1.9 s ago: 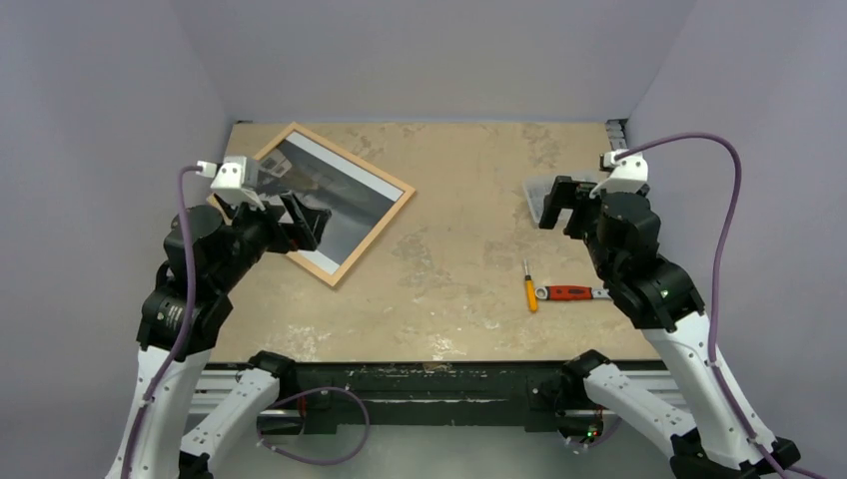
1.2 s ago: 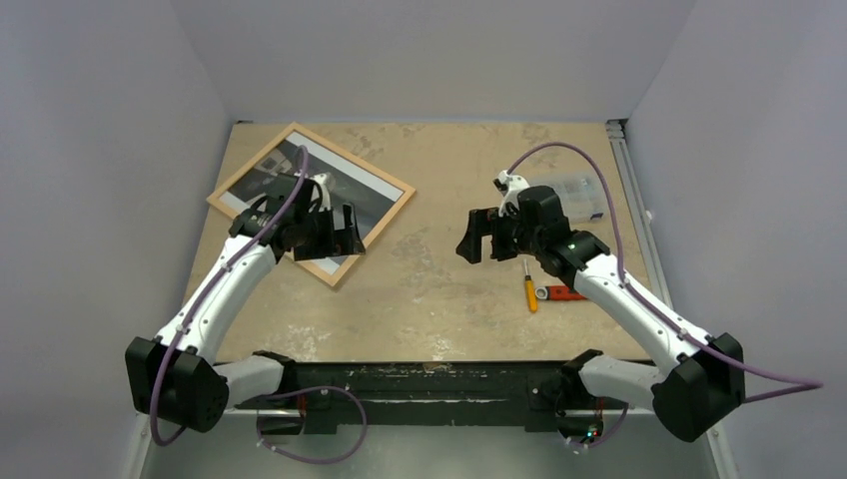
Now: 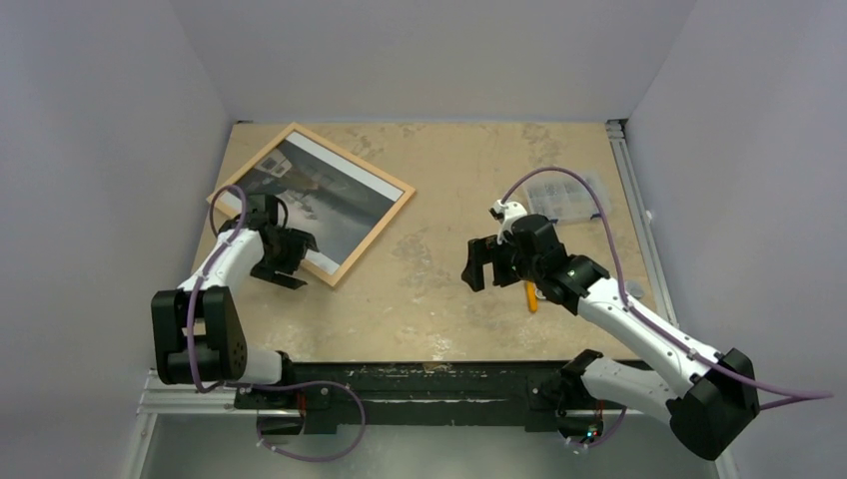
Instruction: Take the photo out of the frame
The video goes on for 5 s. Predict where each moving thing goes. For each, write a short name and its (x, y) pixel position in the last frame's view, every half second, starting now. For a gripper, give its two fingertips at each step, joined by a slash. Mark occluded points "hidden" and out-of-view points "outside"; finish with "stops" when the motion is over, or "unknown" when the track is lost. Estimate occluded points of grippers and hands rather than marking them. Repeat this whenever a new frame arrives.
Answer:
wooden picture frame: (312, 200) (312, 200) (312, 200) (307, 204) (305, 217) (306, 220) (306, 220) (306, 220) (309, 218) (313, 215) (327, 218)
robot's left gripper: (305, 281)/(315, 252) (309, 277)/(315, 258) (312, 272)/(315, 266) (308, 275)/(310, 270) (301, 289)/(304, 284) (301, 294)/(304, 289) (302, 294)/(305, 289) (302, 296)/(305, 291) (286, 296)/(303, 271) (251, 244)/(277, 227) (247, 247)/(278, 238)
robot's right gripper: (463, 275)/(497, 264) (469, 280)/(503, 268) (468, 281)/(503, 270) (438, 294)/(470, 270) (382, 305)/(393, 263) (360, 307)/(353, 276) (339, 300)/(330, 274) (331, 292)/(326, 278) (330, 286)/(328, 281) (336, 280)/(336, 272) (344, 272)/(349, 261)

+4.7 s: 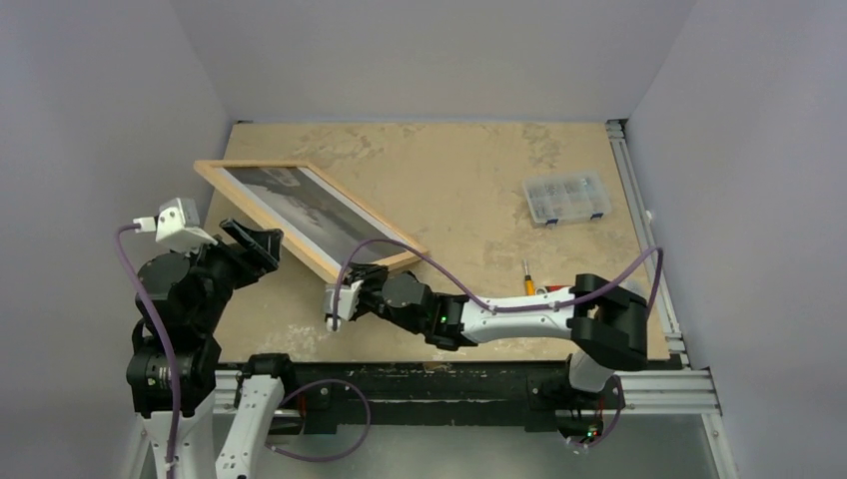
wooden picture frame: (315, 214) (338, 221) (361, 227) (378, 232) (383, 234) (387, 238) (393, 244) stops
robot's left gripper: (249, 240)/(278, 228) (251, 254)/(281, 244) (261, 250)/(290, 240) (287, 240)/(312, 231) (319, 263)/(341, 254) (333, 292)/(355, 280) (330, 290)/(352, 276) (329, 290)/(353, 277) (325, 276)/(349, 266) (369, 235)/(392, 230) (400, 214)/(424, 214)
robot's right gripper: (340, 275)/(341, 265) (359, 257)/(366, 246) (405, 253)/(412, 248) (441, 275)/(447, 275) (447, 275)/(453, 277) (451, 280)/(456, 284) (457, 285)/(479, 297) (481, 295)/(509, 302) (506, 280)/(533, 289) (519, 290)/(539, 298) (523, 294)/(534, 298)

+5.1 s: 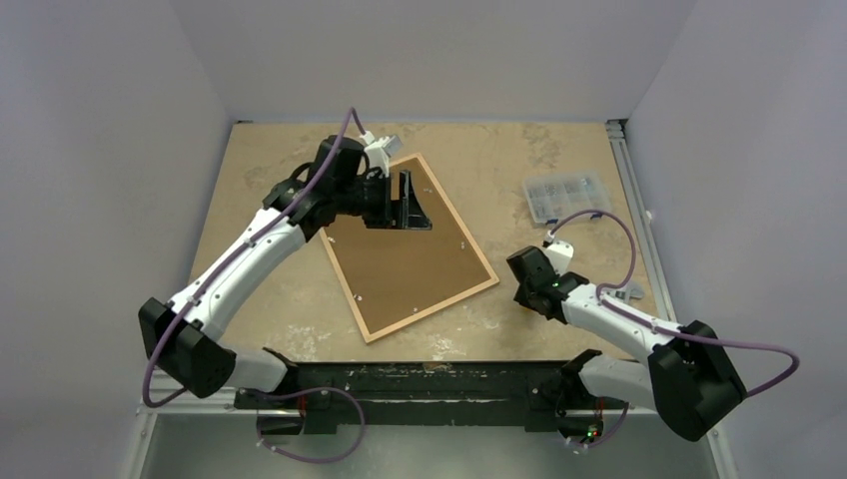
orange-handled screwdriver: hidden hidden (418, 262) (418, 260) (421, 253) (425, 248) (424, 247) (423, 245) (421, 244) (418, 241) (445, 254)
robot's left gripper: (408, 224)/(431, 224) (411, 232)/(433, 234) (413, 236)/(434, 236) (404, 233)/(426, 228) (393, 226)/(416, 219) (408, 242)/(425, 227) (420, 234)/(420, 233) (427, 230)/(427, 229) (428, 231)/(428, 230) (426, 229)/(426, 228) (414, 234)/(419, 218)
robot's right gripper: (524, 294)/(532, 298) (520, 270)/(525, 272) (441, 254)/(445, 253) (420, 266)/(424, 264) (425, 263)/(429, 262) (425, 258)/(429, 256) (411, 260)/(420, 256) (418, 266)/(440, 260) (415, 245)/(429, 244) (417, 243)/(423, 243) (442, 255)/(448, 254)

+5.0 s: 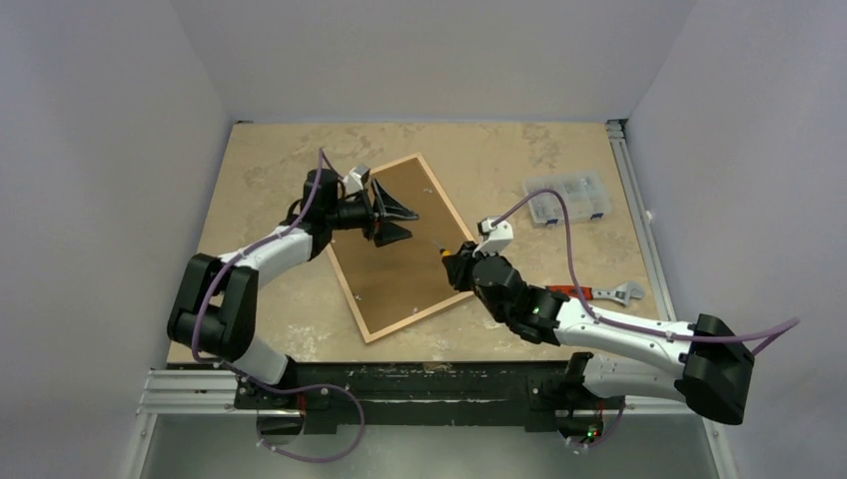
wooden picture frame: (397, 243) (397, 243) (397, 243) (397, 243) (399, 245) (412, 255) (420, 262) stops
orange-handled screwdriver: (447, 255) (459, 274) (471, 292) (470, 298) (461, 305) (437, 307) (416, 312) (400, 320) (394, 320) stops
robot's left gripper: (412, 232)/(418, 216) (383, 227)/(399, 221) (350, 304)/(365, 298) (353, 319)/(367, 313) (364, 321)/(370, 319) (369, 340)/(378, 337) (356, 295)/(375, 287) (356, 280)/(371, 273) (348, 286)/(363, 280) stops
robot's right gripper: (446, 257)/(452, 256) (465, 288)/(470, 286) (470, 297)/(476, 295) (472, 302)/(477, 300) (459, 308)/(464, 306) (430, 304)/(434, 301) (417, 313)/(421, 310) (398, 321)/(403, 318) (396, 323)/(401, 320) (391, 323)/(396, 319) (388, 323)/(392, 319)

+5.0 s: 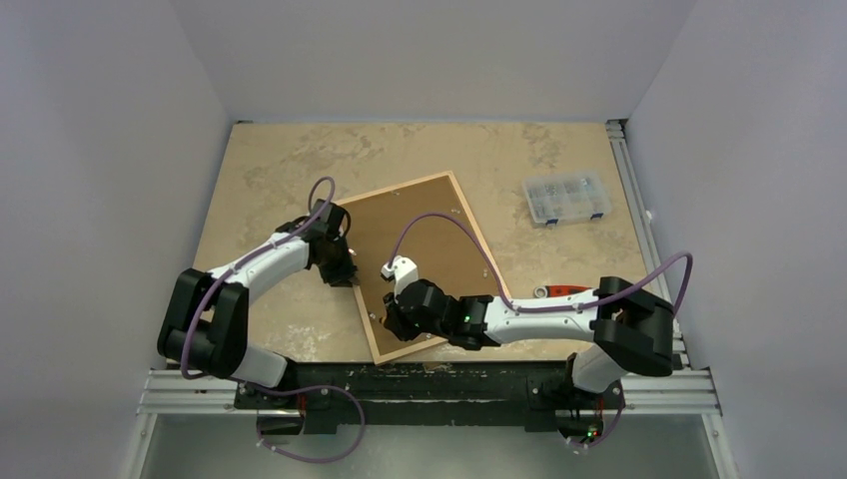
orange-handled screwdriver: (388, 319) (386, 314) (385, 311) (385, 312) (387, 314) (392, 314) (392, 314) (389, 318) (389, 313) (389, 278) hidden
robot's left gripper: (354, 284)/(358, 282) (355, 284)/(359, 282) (355, 284)/(359, 282) (358, 285)/(362, 283) (358, 285)/(362, 283) (358, 285)/(362, 283) (359, 285)/(362, 284) (359, 285)/(363, 284) (359, 286)/(366, 283) (344, 249)/(362, 237) (335, 236)/(351, 223)
robot's right gripper: (387, 323)/(391, 319) (386, 314)/(391, 310) (386, 311)/(392, 307) (386, 311)/(391, 308) (385, 315)/(390, 312) (393, 316)/(398, 313) (393, 318)/(398, 315) (390, 321)/(395, 317) (390, 320)/(395, 316) (387, 283)/(392, 280) (378, 268)/(383, 265)

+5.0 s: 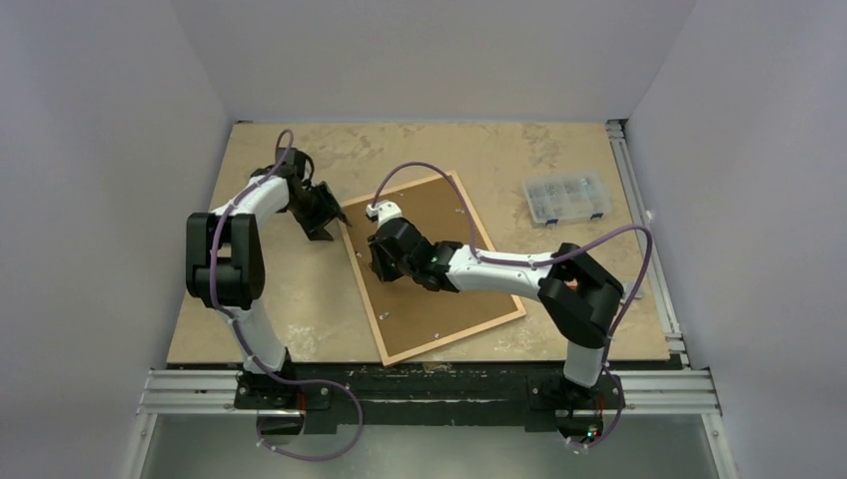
orange-handled screwdriver: hidden hidden hidden hidden hidden hidden hidden (429, 261) (450, 278) (469, 297) (468, 302)
robot's left gripper: (334, 237)/(350, 225) (337, 240)/(345, 234) (336, 239)/(344, 233) (336, 240)/(344, 234) (337, 240)/(344, 235) (337, 240)/(345, 235) (337, 240)/(345, 235) (334, 231)/(347, 222) (349, 249)/(367, 239) (358, 320)/(377, 316) (366, 337)/(383, 335)
robot's right gripper: (375, 266)/(380, 263) (370, 258)/(375, 255) (368, 260)/(373, 257) (367, 255)/(372, 253) (367, 254)/(372, 252) (368, 255)/(374, 253) (372, 257)/(377, 255) (388, 237)/(394, 234) (460, 296)/(466, 293) (470, 301)/(475, 299) (467, 304)/(472, 301)

